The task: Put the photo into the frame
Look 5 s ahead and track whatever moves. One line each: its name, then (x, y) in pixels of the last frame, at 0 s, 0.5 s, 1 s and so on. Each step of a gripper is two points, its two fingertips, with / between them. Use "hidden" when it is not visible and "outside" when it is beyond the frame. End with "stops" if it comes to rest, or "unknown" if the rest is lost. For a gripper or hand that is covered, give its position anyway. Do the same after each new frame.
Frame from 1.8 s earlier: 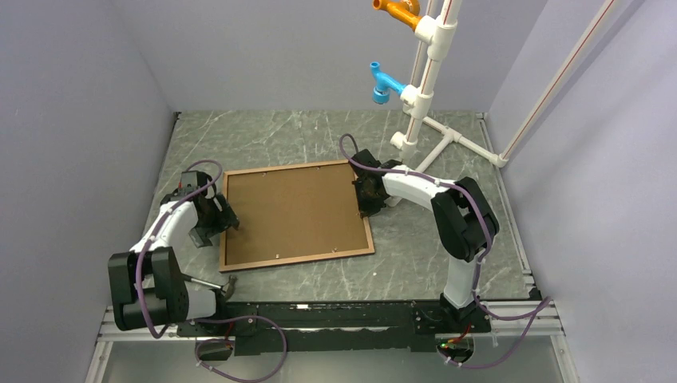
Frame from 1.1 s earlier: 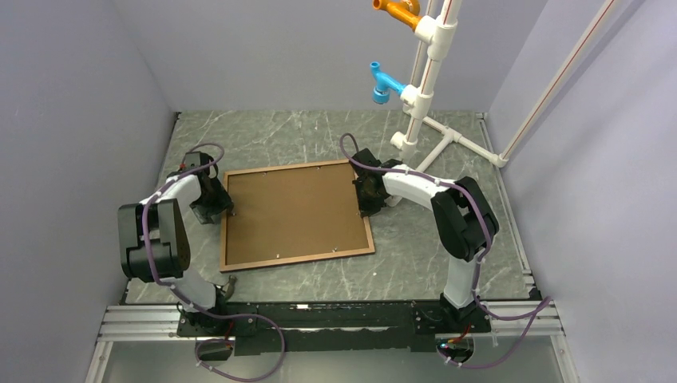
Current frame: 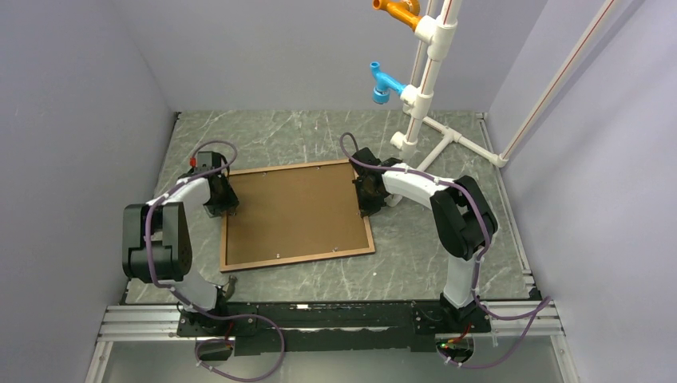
robot's left gripper: (221, 215)/(234, 208) (221, 225)/(234, 219) (216, 227)/(235, 218) (214, 227)/(236, 218) (223, 221)/(238, 213) (225, 217)/(226, 217) (214, 220)/(237, 209) (224, 215)/(253, 206) (252, 230)/(281, 231) (274, 228)/(300, 243) (291, 236)/(312, 259)
robot's right gripper: (365, 215)/(367, 214) (365, 215)/(366, 215) (365, 215)/(366, 215) (365, 215)/(366, 215) (365, 215)/(366, 215) (365, 215)/(366, 215) (360, 215)/(369, 214) (361, 231)/(379, 229) (369, 246)/(370, 246) (365, 242)/(366, 242) (360, 237)/(361, 237)

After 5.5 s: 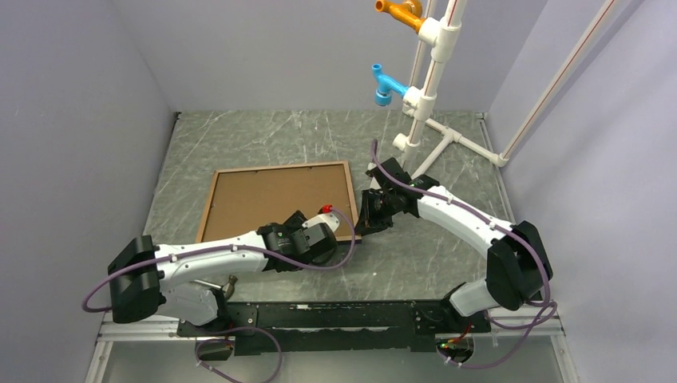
picture frame with blue border and brown backing: (279, 205) (260, 198) (260, 198) (260, 198) (258, 198) (257, 197) (253, 202) (249, 207) (244, 201) (241, 197) (246, 203)
robot's left gripper: (283, 233)/(299, 249) (278, 231)/(278, 231) (273, 219)/(291, 234) (273, 222)/(301, 238) (272, 222)/(300, 238) (280, 221)/(302, 245) (272, 222)/(289, 245) (268, 229)/(271, 234) (260, 220)/(265, 226) (247, 224)/(252, 230) (254, 227)/(258, 234)
robot's right gripper: (357, 233)/(358, 234) (344, 226)/(350, 227) (342, 226)/(361, 225) (327, 212)/(344, 209) (334, 214)/(335, 213) (336, 207)/(337, 207) (335, 206)/(336, 205) (328, 205)/(331, 204) (328, 194)/(351, 185) (344, 211)/(359, 182) (330, 230)/(328, 189)

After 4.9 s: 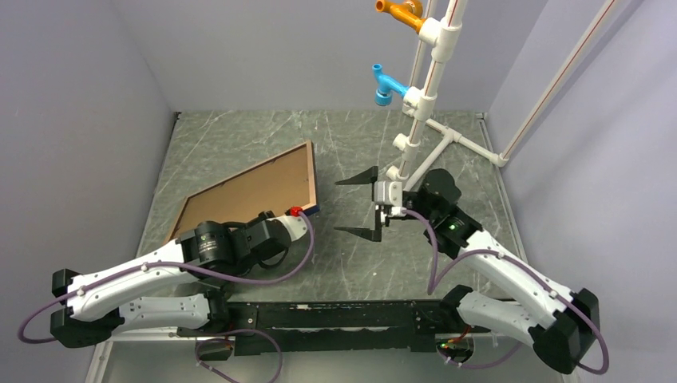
picture frame with blue border and brown backing: (245, 202) (247, 206) (229, 229) (240, 227) (253, 224) (277, 226) (287, 235) (287, 235) (288, 235) (295, 221) (306, 204)
robot's left gripper: (253, 227)/(257, 234) (255, 229)/(259, 236) (251, 221)/(261, 237) (259, 193)/(291, 218) (258, 201)/(292, 211) (264, 238)/(296, 239) (253, 262)/(283, 256) (246, 282)/(275, 272) (251, 282)/(278, 272) (251, 254)/(279, 245) (256, 215)/(282, 210)
robot's right gripper: (334, 226)/(334, 185) (302, 233)/(296, 205) (297, 223)/(295, 215) (299, 203)/(299, 195) (322, 190)/(325, 187) (350, 203)/(354, 204) (366, 223)/(382, 229) (359, 222)/(384, 224) (349, 233)/(373, 232) (352, 236)/(375, 235) (345, 250)/(367, 246)

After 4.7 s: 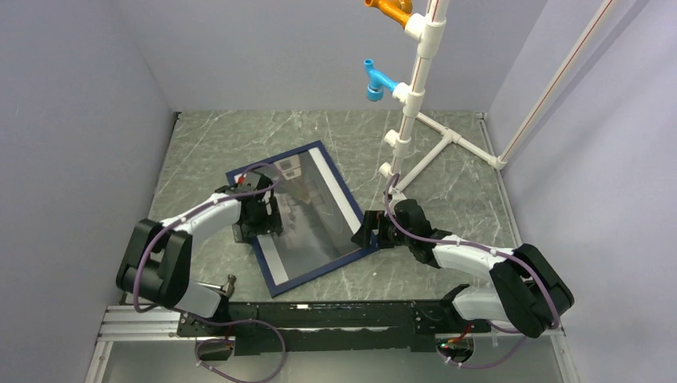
picture frame with blue border and brown backing: (299, 214) (310, 199) (315, 200) (315, 200) (315, 200) (309, 199) (297, 197) (289, 196) (289, 196) (289, 196) (290, 205)
robot's left gripper: (252, 241)/(279, 234) (260, 201)/(285, 197) (263, 184)/(291, 179) (252, 257)/(278, 242) (262, 257)/(282, 242) (258, 231)/(261, 229) (227, 212)/(228, 211) (216, 199)/(244, 188) (286, 208)/(312, 213) (316, 222)/(333, 232) (320, 237)/(325, 241)
robot's right gripper: (351, 239)/(374, 237) (339, 256)/(360, 251) (321, 274)/(340, 267) (322, 265)/(342, 258) (327, 262)/(348, 255) (337, 253)/(360, 247) (344, 249)/(368, 243) (348, 244)/(372, 239) (355, 241)/(379, 241) (364, 244)/(386, 246) (366, 245)/(388, 248)

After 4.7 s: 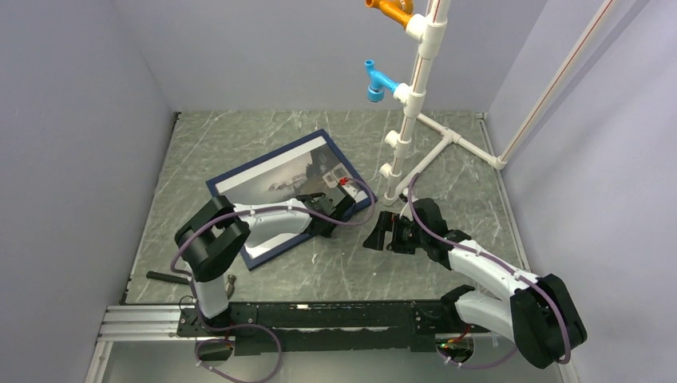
picture frame with blue border and brown backing: (289, 196) (292, 213) (294, 227) (293, 227) (292, 227) (292, 227) (292, 227) (293, 226) (297, 220) (299, 215) (300, 212)
hammer with black handle: (195, 283) (192, 284) (189, 286) (189, 286) (185, 292) stops
robot's left gripper: (320, 225)/(325, 229) (322, 254)/(327, 258) (308, 249)/(334, 266) (309, 248)/(337, 259) (296, 250)/(326, 255) (261, 252)/(291, 246) (217, 252)/(242, 234) (217, 254)/(242, 238) (225, 235)/(250, 223) (229, 218)/(253, 208) (229, 212)/(255, 202)
robot's right gripper: (365, 243)/(387, 246) (367, 241)/(390, 244) (366, 229)/(390, 230) (367, 227)/(377, 227) (370, 231)/(374, 232) (375, 231)/(375, 231) (366, 231)/(378, 237) (363, 234)/(377, 240) (364, 236)/(379, 242) (361, 234)/(375, 240) (359, 237)/(373, 243)

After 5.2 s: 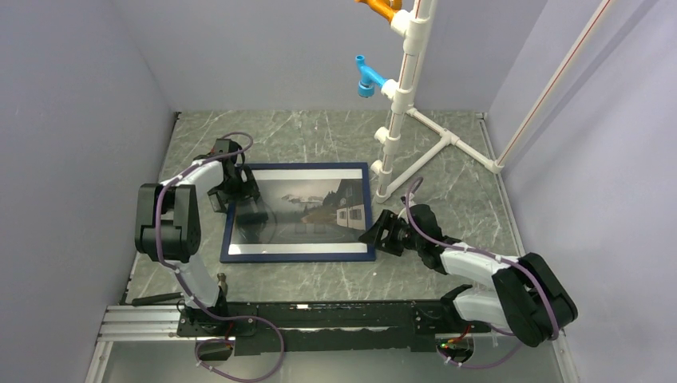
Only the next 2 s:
robot's left gripper: (229, 211)/(255, 201) (222, 182)/(252, 174) (223, 205)/(252, 202) (208, 215)/(239, 211) (209, 195)/(240, 195)
robot's right gripper: (359, 239)/(373, 245) (364, 221)/(384, 225) (403, 203)/(431, 209) (432, 210)/(462, 218) (439, 186)/(467, 195)

